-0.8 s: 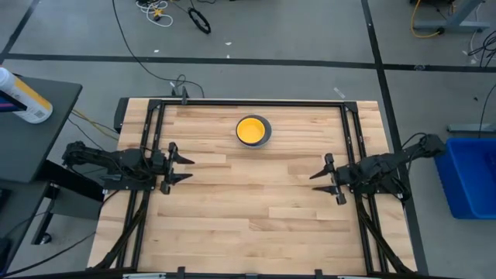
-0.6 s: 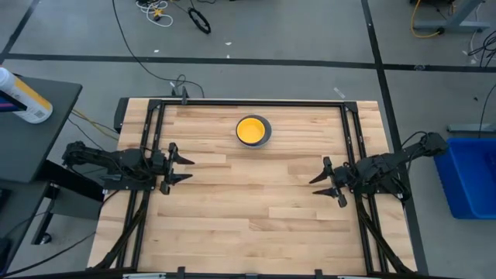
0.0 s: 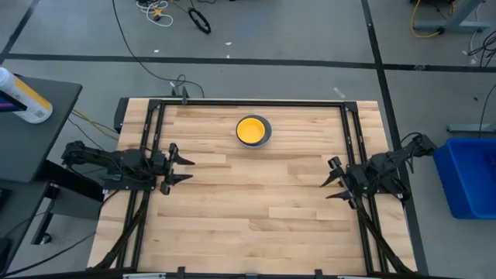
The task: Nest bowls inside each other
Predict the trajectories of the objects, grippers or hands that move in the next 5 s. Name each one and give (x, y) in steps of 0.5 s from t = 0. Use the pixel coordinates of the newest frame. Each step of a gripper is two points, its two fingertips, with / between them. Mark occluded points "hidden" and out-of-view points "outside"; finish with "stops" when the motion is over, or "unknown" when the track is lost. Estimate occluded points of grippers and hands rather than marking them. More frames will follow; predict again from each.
robot's left gripper: (195, 164)/(193, 176) (195, 161)/(194, 172) (195, 160)/(194, 171) (194, 152)/(195, 163) stops
robot's right gripper: (325, 198)/(320, 187) (318, 188)/(315, 178) (313, 171)/(313, 160) (313, 174)/(311, 163) stops

